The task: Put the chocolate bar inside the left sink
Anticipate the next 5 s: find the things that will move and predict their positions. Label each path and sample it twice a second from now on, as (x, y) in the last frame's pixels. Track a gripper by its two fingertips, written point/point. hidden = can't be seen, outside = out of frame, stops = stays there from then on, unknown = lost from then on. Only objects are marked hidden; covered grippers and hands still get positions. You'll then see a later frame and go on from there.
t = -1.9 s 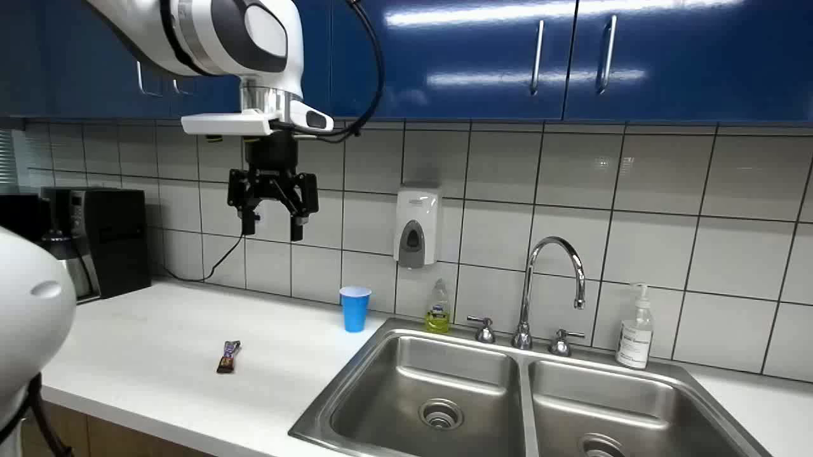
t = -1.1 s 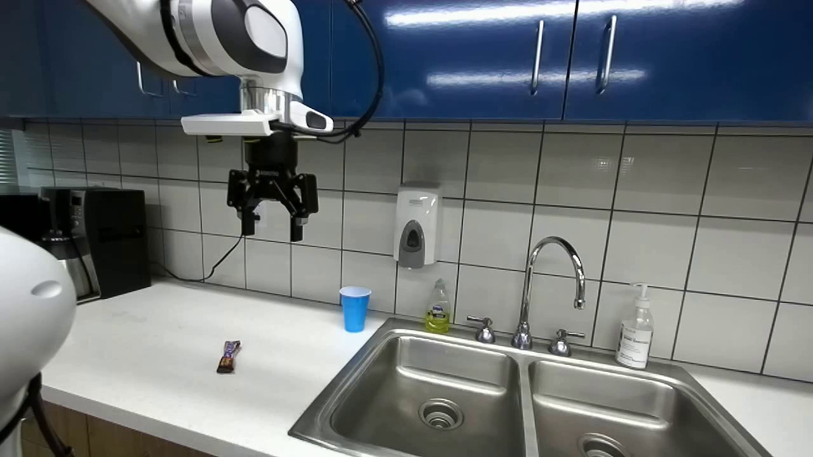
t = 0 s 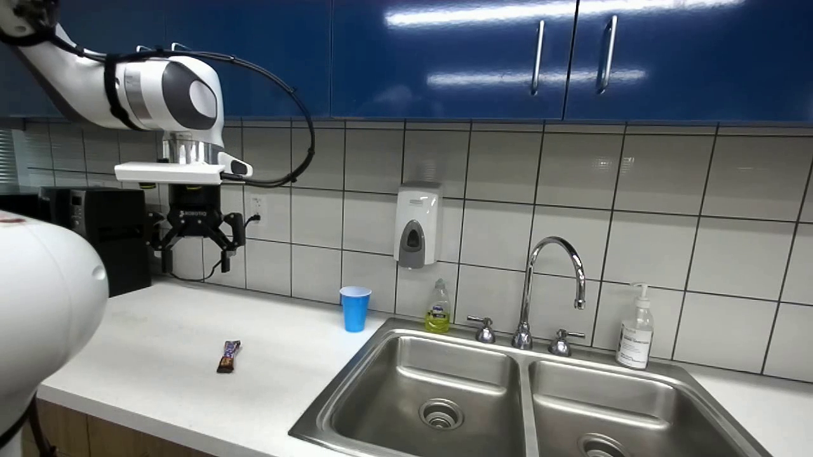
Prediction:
gripper: (225, 271)/(171, 272) (229, 302)/(177, 304) (224, 323)/(173, 326) (222, 334)/(174, 337) (233, 341)/(189, 343) (241, 343)/(199, 344) (243, 346)/(203, 347) (245, 351)/(205, 351) (248, 353)/(208, 353) stops

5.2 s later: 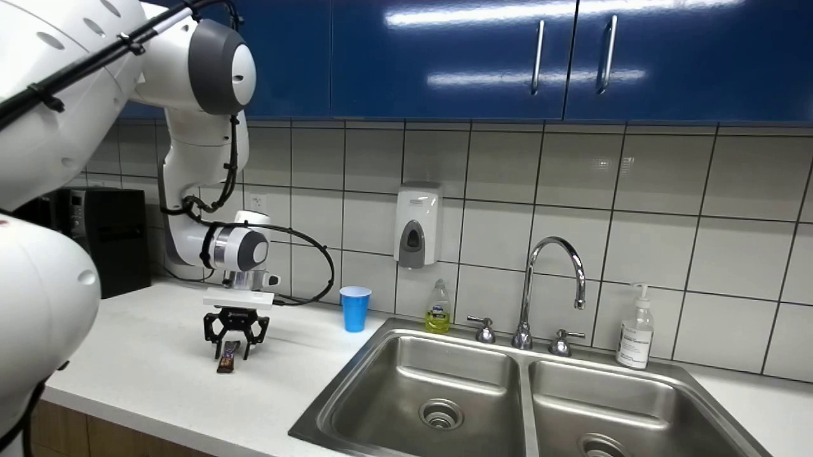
chocolate bar: (229, 357) (233, 354) (238, 352) (245, 335) (270, 327) (312, 327) (353, 337) (385, 353) (402, 379) (411, 405) (406, 429)
gripper: (245, 357)/(218, 357) (241, 357)/(233, 357) (243, 351)/(235, 351) (248, 334)/(240, 334) (272, 326)/(265, 326) (322, 325)/(314, 324) (363, 336)/(356, 335) (399, 346)/(391, 345) (423, 372)/(415, 370) (421, 404)/(413, 402) (413, 429)/(406, 426)

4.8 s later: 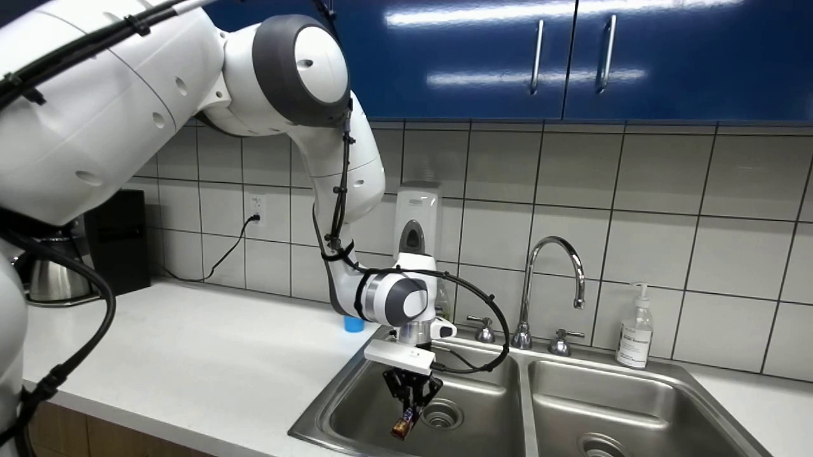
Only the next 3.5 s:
chocolate bar: (406, 421) (404, 439) (406, 443) stops
gripper: (415, 420)/(407, 418) (411, 441)/(403, 438) (411, 451)/(397, 446) (423, 443)/(389, 433) (428, 417)/(393, 408) (432, 396)/(399, 387) (431, 375)/(397, 368) (409, 366)/(374, 359)

